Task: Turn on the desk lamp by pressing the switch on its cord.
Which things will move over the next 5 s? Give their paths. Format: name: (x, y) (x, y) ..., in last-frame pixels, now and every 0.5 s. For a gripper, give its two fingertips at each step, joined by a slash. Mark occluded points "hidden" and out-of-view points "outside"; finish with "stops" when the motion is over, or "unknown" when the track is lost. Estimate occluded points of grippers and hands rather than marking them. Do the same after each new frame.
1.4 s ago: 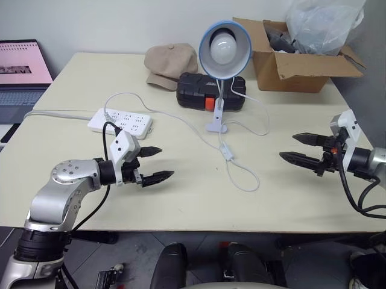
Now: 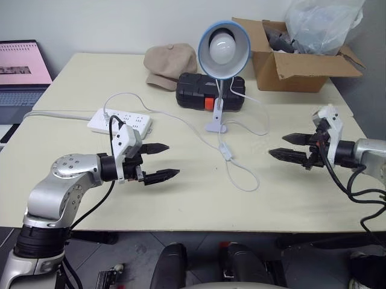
white inline cord switch: (226, 152) (226, 152) (226, 152) (226, 152) (227, 150) (229, 141) (231, 136) (232, 132) stops
left gripper: (169, 148)/(180, 171) (174, 155)/(184, 180) (180, 158)/(189, 183) (181, 159)/(192, 184) (182, 157)/(192, 182) (188, 149)/(199, 172) (210, 137)/(221, 154) (226, 132)/(237, 144) (233, 134)/(243, 142) (234, 133)/(242, 140) (233, 135)/(240, 137)
right gripper: (282, 137)/(268, 151) (240, 138)/(234, 142) (221, 142)/(218, 145) (217, 143)/(214, 146) (220, 142)/(217, 143) (223, 132)/(220, 132) (225, 126)/(222, 125) (225, 121)/(223, 120) stops

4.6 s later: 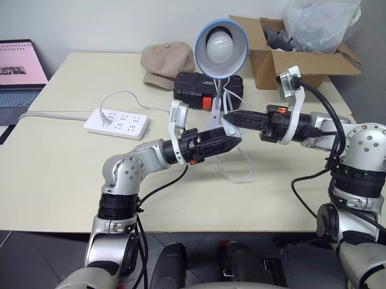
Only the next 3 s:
white inline cord switch: (232, 131) (232, 132) (232, 133) (234, 133) (240, 139) (240, 145) (239, 144)
left gripper: (234, 133)/(242, 140) (232, 135)/(240, 137) (233, 136)/(240, 139) (225, 137)/(232, 148) (203, 148)/(210, 178) (198, 148)/(205, 180) (195, 139)/(205, 170)
right gripper: (225, 119)/(223, 117) (224, 120)/(222, 117) (224, 120)/(222, 118) (227, 121)/(225, 118) (236, 129)/(234, 127) (237, 137)/(235, 134) (235, 135)/(233, 132)

